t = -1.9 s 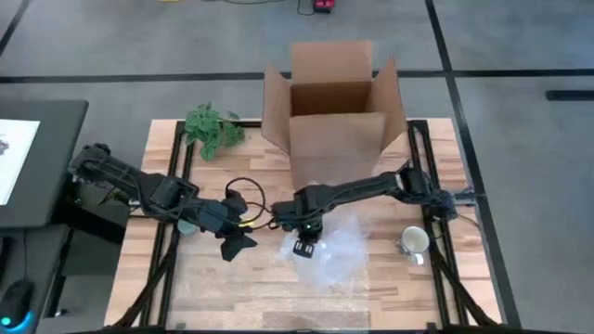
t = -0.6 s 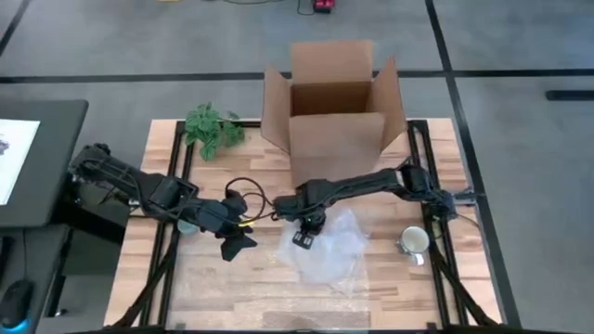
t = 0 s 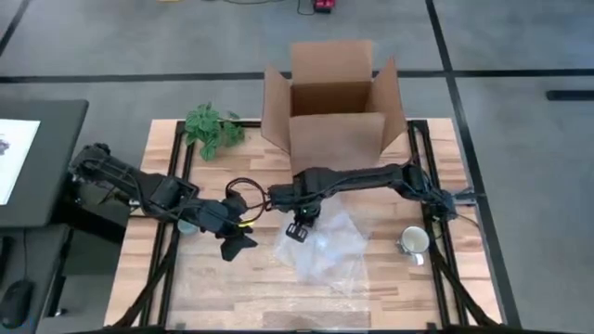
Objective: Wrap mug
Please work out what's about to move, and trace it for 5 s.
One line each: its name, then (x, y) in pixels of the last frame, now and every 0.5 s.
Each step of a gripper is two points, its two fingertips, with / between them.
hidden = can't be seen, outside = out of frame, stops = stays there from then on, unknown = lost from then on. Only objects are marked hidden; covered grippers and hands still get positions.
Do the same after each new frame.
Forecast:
left gripper: (258, 245)/(253, 230) (258, 245)/(253, 230) (256, 244)/(251, 230) (254, 242)/(250, 229) (254, 242)/(249, 229) (254, 242)/(249, 229) (253, 242)/(249, 228) (248, 240)/(243, 226) (246, 238)/(240, 224) stops

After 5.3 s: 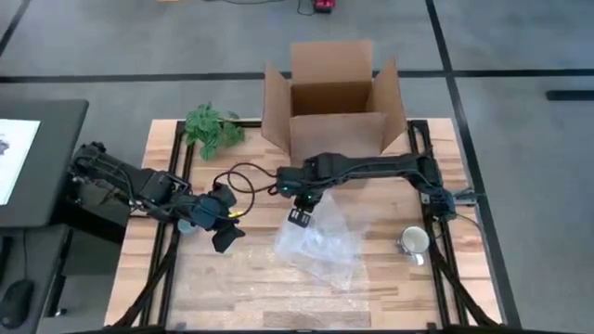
left gripper: (246, 234)/(240, 221) (247, 233)/(241, 219) (248, 232)/(241, 218) (248, 232)/(241, 218) (248, 232)/(241, 218) (248, 232)/(241, 218) (244, 229)/(238, 215) (234, 221)/(230, 209) (228, 216)/(225, 205) stops
right gripper: (312, 211)/(303, 206) (316, 215)/(307, 212) (316, 221)/(310, 217) (309, 218)/(304, 214) (311, 224)/(307, 221) stops

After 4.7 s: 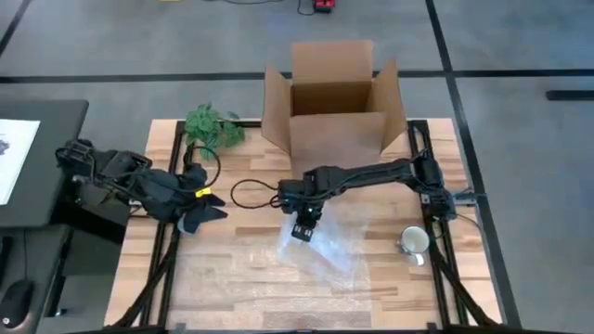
bubble wrap bundle: (323, 238) (322, 237) (321, 237) (321, 236) (320, 235) (319, 234) (318, 234) (304, 236) (278, 235) stops
left gripper: (228, 215)/(226, 204) (229, 214)/(226, 202) (229, 214)/(226, 202) (242, 221)/(238, 210) (265, 230)/(261, 221) (286, 229)/(283, 220) (307, 228)/(304, 220) (293, 236)/(291, 228) (269, 237)/(269, 230) (265, 236)/(264, 229) (265, 236)/(264, 229)
right gripper: (314, 224)/(309, 221) (314, 223)/(309, 220) (313, 215)/(305, 212) (333, 227)/(322, 221) (355, 237)/(345, 227) (371, 229)/(364, 219) (387, 222)/(383, 210) (386, 222)/(382, 210) (359, 235)/(356, 223) (329, 249)/(324, 232) (316, 259)/(308, 241)

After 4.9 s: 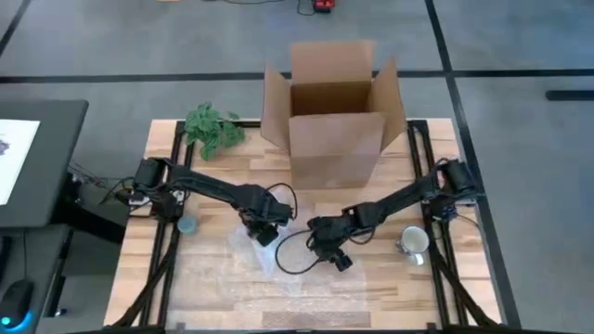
right gripper: (316, 260)/(308, 241) (316, 257)/(307, 239) (316, 261)/(308, 244) (318, 265)/(309, 248) (319, 265)/(309, 249) (318, 265)/(309, 251) (313, 266)/(306, 258) (303, 268)/(299, 263) (299, 270)/(296, 266) stops

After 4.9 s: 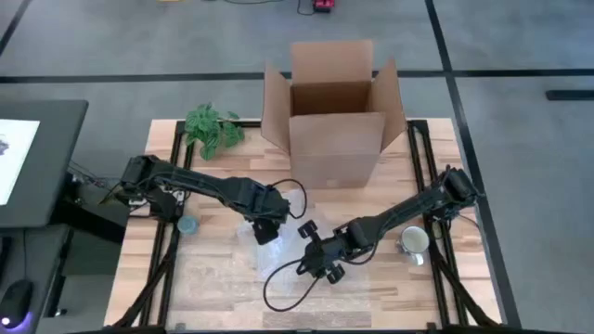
bubble wrap bundle: (279, 236) (275, 234) (271, 231) (268, 230) (265, 228) (265, 228) (265, 229) (267, 226) (270, 225) (272, 228) (273, 230)
left gripper: (276, 229)/(272, 220) (263, 254)/(260, 240) (251, 278)/(248, 260) (263, 280)/(257, 266) (281, 276)/(270, 267) (275, 257)/(266, 251) (264, 261)/(257, 256) (283, 260)/(277, 257) (281, 243)/(275, 241) (272, 225)/(267, 225) (267, 221)/(263, 219)
right gripper: (301, 275)/(297, 270) (296, 259)/(291, 253) (291, 244)/(284, 236) (286, 233)/(280, 225) (282, 222)/(277, 215) (282, 220)/(277, 214) (283, 218)/(278, 212) (282, 212)/(277, 208) (282, 212)/(278, 208) (283, 214)/(279, 210) (284, 218)/(280, 214)

